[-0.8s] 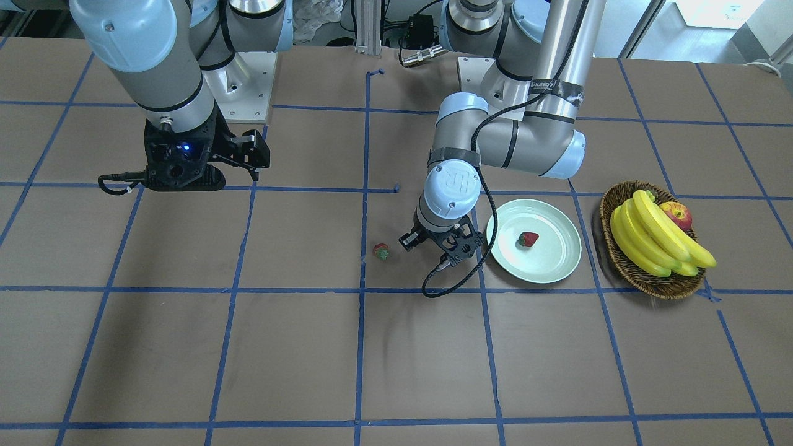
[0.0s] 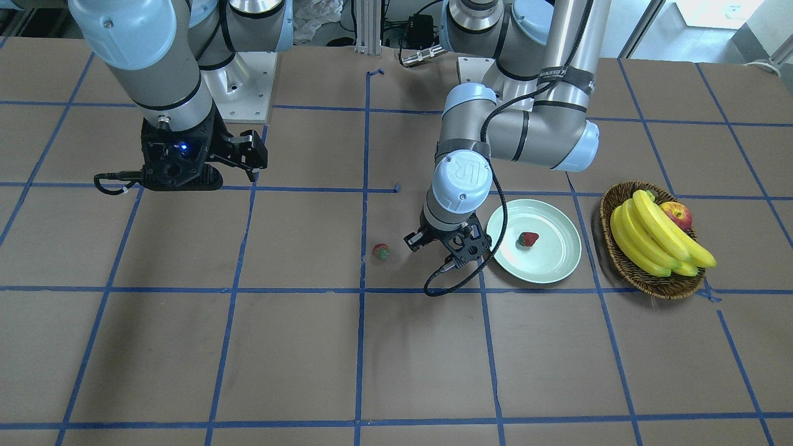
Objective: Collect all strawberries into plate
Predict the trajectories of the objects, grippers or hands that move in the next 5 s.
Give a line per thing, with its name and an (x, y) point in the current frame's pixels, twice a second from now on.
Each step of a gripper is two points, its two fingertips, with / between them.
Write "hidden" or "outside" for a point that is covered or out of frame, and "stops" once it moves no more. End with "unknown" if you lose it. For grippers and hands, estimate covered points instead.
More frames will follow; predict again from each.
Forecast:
robot's left gripper: (436, 232)/(424, 241) (501, 250)/(486, 256) (565, 248)/(548, 251) (574, 241)/(547, 244) (571, 242)/(526, 247) (516, 243)/(472, 248) (459, 243)/(415, 246) (418, 249)/(375, 253) (404, 255)/(362, 262) (399, 256)/(361, 264) (393, 257)/(367, 263)

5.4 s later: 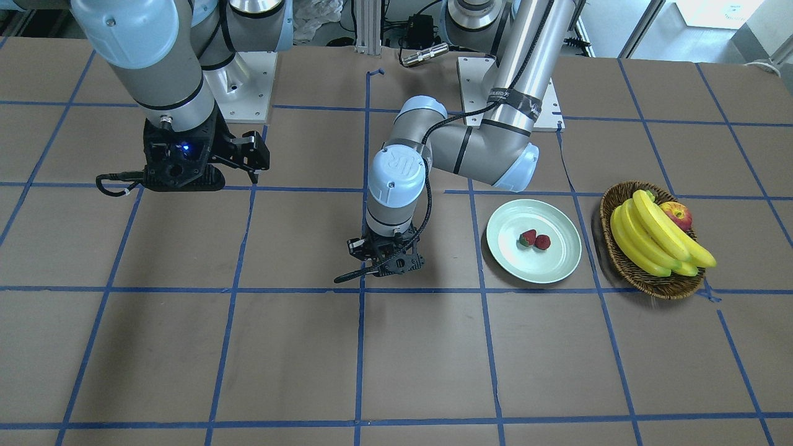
robot's left gripper: (386, 258)/(375, 261) (410, 258)/(397, 260) (480, 263)/(467, 264) (523, 259)/(511, 258) (542, 253)/(524, 250) (575, 258)/(527, 255) (597, 233)/(540, 236) (603, 182)/(542, 185) (542, 172)/(486, 177) (543, 152)/(485, 150) (547, 144)/(487, 141)
robot's right gripper: (253, 180)/(195, 181) (253, 180)/(194, 180) (252, 180)/(193, 181) (252, 182)/(193, 183) (252, 182)/(193, 183) (242, 181)/(181, 181) (234, 160)/(171, 158) (231, 126)/(163, 124) (234, 125)/(166, 123) (246, 133)/(179, 134) (248, 148)/(183, 150)

